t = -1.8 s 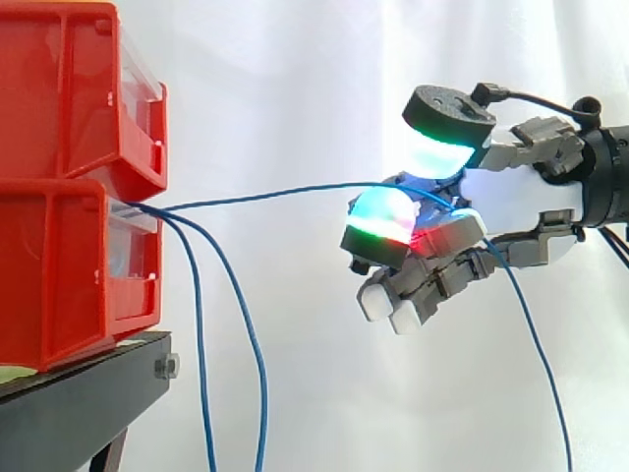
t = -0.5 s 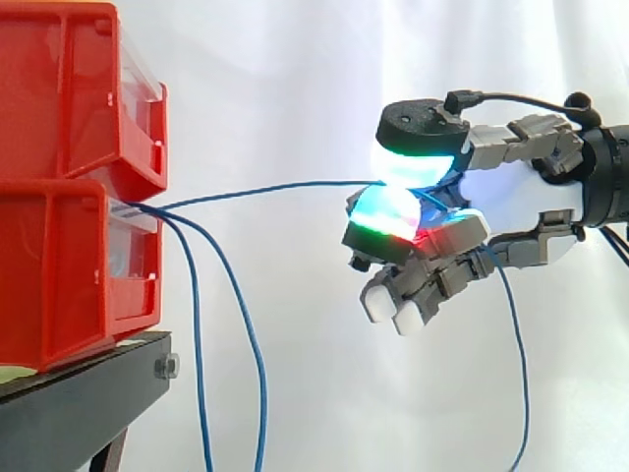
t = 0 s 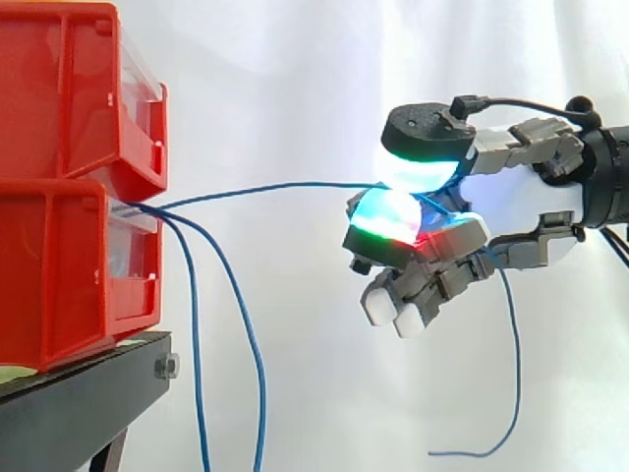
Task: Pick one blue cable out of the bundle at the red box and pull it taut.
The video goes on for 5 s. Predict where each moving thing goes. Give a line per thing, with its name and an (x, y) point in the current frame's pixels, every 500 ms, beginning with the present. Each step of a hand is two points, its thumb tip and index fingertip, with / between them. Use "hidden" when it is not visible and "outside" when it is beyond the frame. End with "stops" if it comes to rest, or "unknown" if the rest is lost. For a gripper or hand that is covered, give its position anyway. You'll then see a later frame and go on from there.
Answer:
five-fingered robot hand: (414, 175)/(389, 206) (433, 188)/(389, 206) (427, 184)/(390, 207) (421, 184)/(390, 209) (415, 184)/(389, 211) (407, 180)/(389, 211) (413, 182)/(389, 211) (418, 185)/(388, 211) stops

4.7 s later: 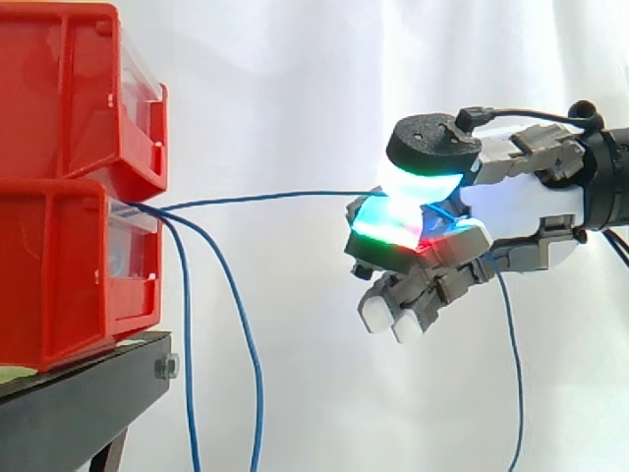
blue cable: (426, 205) (427, 205) (428, 205) (428, 208) (429, 212) (410, 254) (403, 262) stops
five-fingered robot hand: (417, 188)/(389, 210) (416, 186)/(390, 213) (415, 184)/(391, 215) (414, 188)/(392, 218) (413, 192)/(392, 221) (431, 248)/(404, 270) (434, 259)/(405, 279) stops

